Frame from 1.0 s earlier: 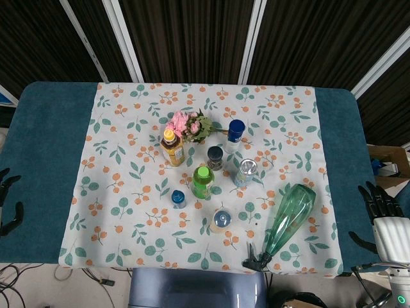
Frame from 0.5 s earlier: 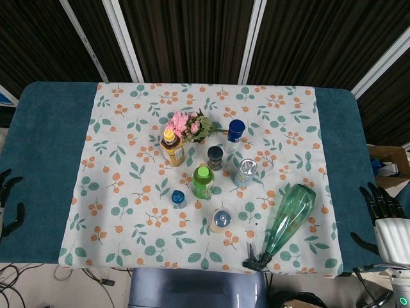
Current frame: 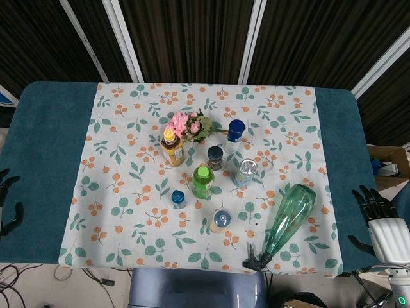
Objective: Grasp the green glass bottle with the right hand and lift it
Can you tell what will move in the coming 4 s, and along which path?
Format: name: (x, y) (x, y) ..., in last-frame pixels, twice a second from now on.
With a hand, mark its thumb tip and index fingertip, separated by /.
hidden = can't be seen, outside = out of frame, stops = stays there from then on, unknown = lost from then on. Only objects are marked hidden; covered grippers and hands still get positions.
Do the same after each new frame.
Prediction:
green spray bottle with black nozzle: (285, 225) (285, 225) (285, 225) (285, 225) (286, 226) (284, 227) (280, 226) (286, 205) (301, 174)
right robot hand: (349, 237)/(352, 191) (348, 230)/(327, 191) (329, 231)/(299, 200) (312, 231)/(283, 203) (303, 230)/(277, 206) (298, 230)/(275, 209) (299, 228)/(278, 205) (297, 216)/(285, 186) (301, 196)/(293, 162)

